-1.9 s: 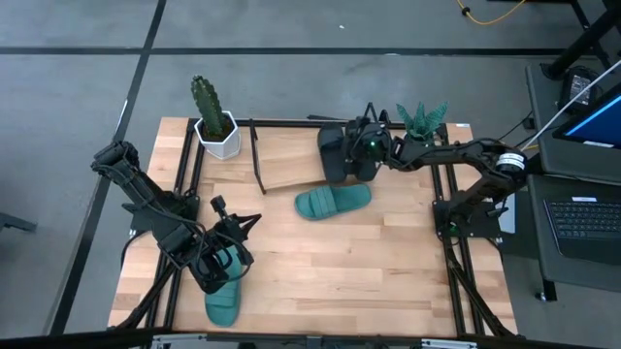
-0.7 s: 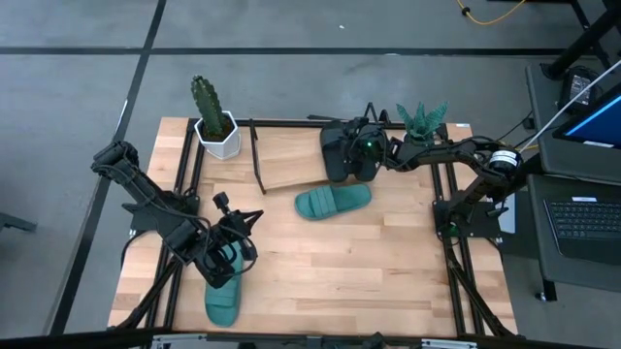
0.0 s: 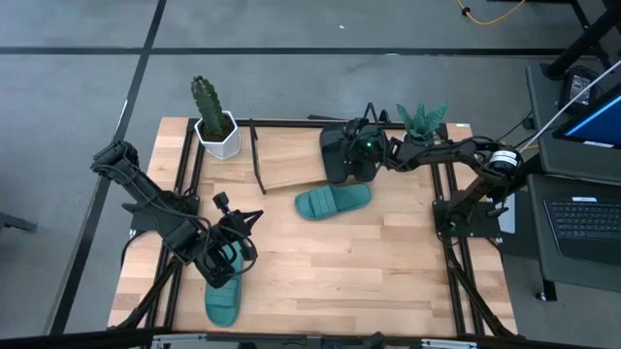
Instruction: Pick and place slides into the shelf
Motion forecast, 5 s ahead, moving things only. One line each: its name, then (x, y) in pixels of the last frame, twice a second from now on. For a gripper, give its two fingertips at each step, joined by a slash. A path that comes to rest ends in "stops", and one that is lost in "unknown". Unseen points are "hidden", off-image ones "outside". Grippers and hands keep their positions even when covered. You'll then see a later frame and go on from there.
robot's left gripper: (263, 211)/(263, 211) (263, 211)/(263, 211) (263, 211)/(263, 211) (263, 211)/(263, 211) (263, 212)/(263, 212) (263, 217)/(263, 217) (260, 222)/(260, 222) (258, 226)/(258, 226) (272, 232)/(272, 232) (278, 226)/(278, 226) (278, 225)/(278, 225)
robot's right gripper: (339, 140)/(339, 140) (341, 141)/(341, 138) (340, 145)/(341, 137) (335, 149)/(337, 139) (326, 157)/(327, 147) (329, 176)/(331, 165) (338, 193)/(339, 183) (338, 199)/(340, 190) (342, 202)/(344, 194) (333, 206)/(336, 199) (331, 211)/(333, 204)

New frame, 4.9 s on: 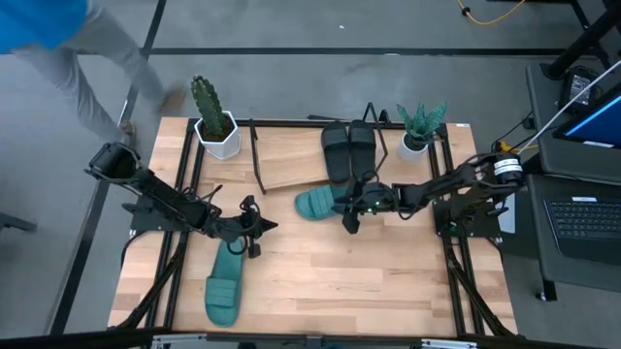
teal slide sandal: (332, 202) (330, 201) (328, 203) (328, 221) (331, 219) (334, 221) (333, 221) (330, 218) (327, 216) stops
robot's left gripper: (278, 225)/(278, 225) (278, 225)/(278, 225) (278, 225)/(278, 225) (278, 225)/(278, 225) (279, 226)/(279, 226) (284, 227)/(284, 227) (294, 224)/(294, 224) (296, 217)/(296, 225) (302, 217)/(302, 224) (310, 216)/(309, 222) (307, 216)/(305, 221)
robot's right gripper: (331, 209)/(334, 202) (325, 212)/(327, 205) (325, 217)/(325, 216) (331, 232)/(331, 232) (338, 232)/(338, 231) (340, 233)/(340, 232) (340, 233)/(339, 232) (336, 231)/(336, 230) (331, 227)/(331, 227) stops

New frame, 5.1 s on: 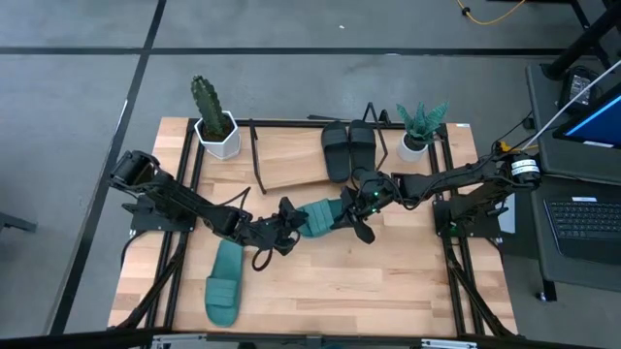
teal slide sandal: (326, 215) (327, 216) (328, 216) (328, 216) (326, 216) (318, 209) (309, 194) (308, 181) (307, 171) (301, 156) (299, 140)
robot's left gripper: (308, 215)/(305, 220) (311, 216)/(309, 222) (312, 219)/(310, 223) (312, 220)/(312, 220) (310, 216)/(310, 216) (301, 207)/(301, 207) (291, 194)/(291, 194) (283, 169)/(283, 169) (285, 168)/(285, 168) (284, 167)/(284, 167) (280, 147)/(280, 147)
robot's right gripper: (331, 228)/(331, 227) (331, 228)/(331, 227) (331, 228)/(331, 227) (331, 228)/(331, 227) (332, 231)/(331, 227) (334, 225)/(331, 217) (334, 216)/(334, 214) (333, 209)/(333, 209) (330, 202)/(330, 202) (340, 183)/(340, 183) (341, 183)/(341, 182)

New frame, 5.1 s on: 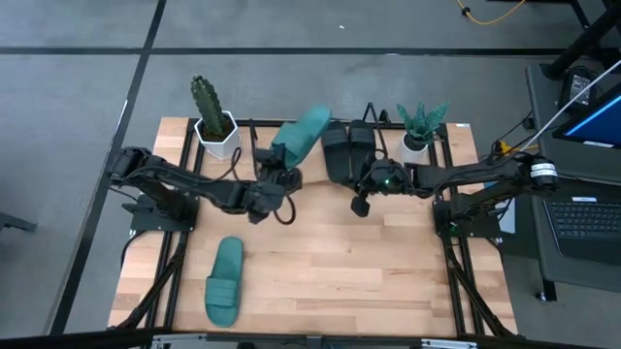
teal slide sandal: (300, 137) (305, 134) (306, 136) (304, 141) (303, 146) (305, 151) (307, 157) (310, 159) (315, 160) (318, 162) (320, 164)
robot's left gripper: (284, 144)/(284, 144) (293, 137)/(293, 137) (298, 146)/(298, 146) (293, 148)/(293, 148) (289, 150)/(289, 150) (289, 160)/(289, 160) (300, 169)/(300, 169) (305, 175)/(305, 175) (314, 177)/(314, 177) (320, 177)/(320, 177) (323, 179)/(323, 179)
robot's right gripper: (341, 184)/(341, 184) (336, 195)/(336, 195) (332, 198)/(332, 198) (332, 199)/(332, 199) stops

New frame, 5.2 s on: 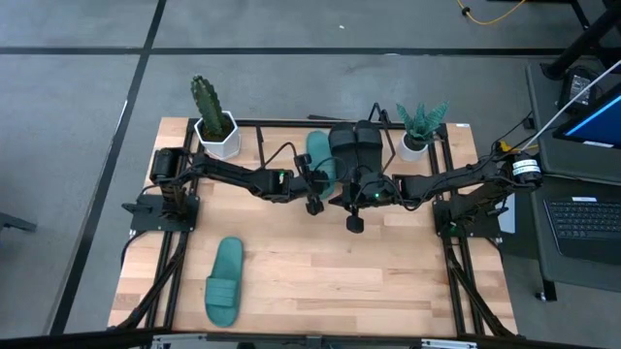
robot's left gripper: (324, 179)/(324, 179) (324, 179)/(324, 180) (324, 178)/(326, 186) (307, 173)/(309, 182) (279, 192)/(281, 200) (262, 237)/(263, 245) (236, 273)/(235, 282) (224, 270)/(225, 278) (219, 278)/(218, 286) (224, 273)/(223, 280) (230, 258)/(229, 260)
robot's right gripper: (329, 203)/(329, 203) (329, 203)/(329, 203) (329, 205)/(329, 205) (327, 208)/(327, 208) (326, 220)/(326, 220) (327, 235)/(327, 235) (326, 248)/(326, 248) stops

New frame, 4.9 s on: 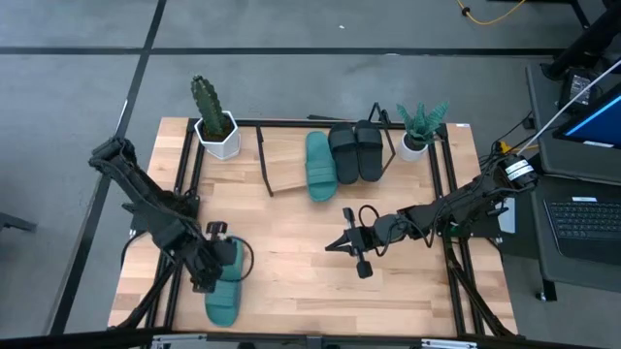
robot's left gripper: (228, 262)/(227, 264) (229, 256)/(229, 256) (234, 250)/(234, 251) (236, 246)/(236, 251) (236, 243)/(235, 255) (227, 259)/(227, 270) (226, 267)/(225, 279) (221, 277)/(221, 289) (222, 282)/(222, 290) (222, 285)/(222, 286) (229, 282)/(229, 282)

